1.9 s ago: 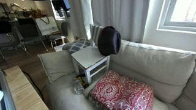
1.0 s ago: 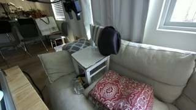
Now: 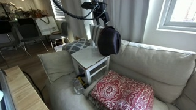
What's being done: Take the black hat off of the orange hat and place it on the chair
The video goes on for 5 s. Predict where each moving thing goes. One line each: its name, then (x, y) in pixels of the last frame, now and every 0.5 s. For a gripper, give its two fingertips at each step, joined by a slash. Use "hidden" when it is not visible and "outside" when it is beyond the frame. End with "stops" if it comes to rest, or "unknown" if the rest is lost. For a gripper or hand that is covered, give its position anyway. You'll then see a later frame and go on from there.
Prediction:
gripper: (106, 27)/(99, 25) (109, 27)/(102, 24) (111, 29)/(106, 26) (110, 29)/(107, 26) (110, 29)/(108, 26) (110, 28)/(109, 27) (110, 29)/(109, 27) (109, 28)/(109, 28) (110, 30)/(107, 26) (108, 28)/(108, 28) (111, 27)/(111, 27)

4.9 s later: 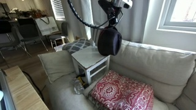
black hat: (110, 42) (112, 42) (121, 43) (124, 44) (114, 49) (90, 49) (83, 49) (83, 50) (83, 52) (83, 53) (83, 54)
gripper: (110, 27)/(110, 27) (114, 27)/(113, 27) (120, 27)/(120, 27) (125, 26)/(125, 26) (115, 29)/(114, 29) (89, 32)/(89, 32) (82, 31)/(82, 30) (83, 34)/(83, 34) (78, 38)/(77, 38) (75, 41)/(75, 41) (77, 40)/(76, 40)

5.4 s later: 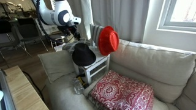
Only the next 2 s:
gripper: (79, 40)/(76, 38) (77, 34)/(72, 30) (82, 24)/(74, 18) (86, 10)/(77, 3) (91, 2)/outside

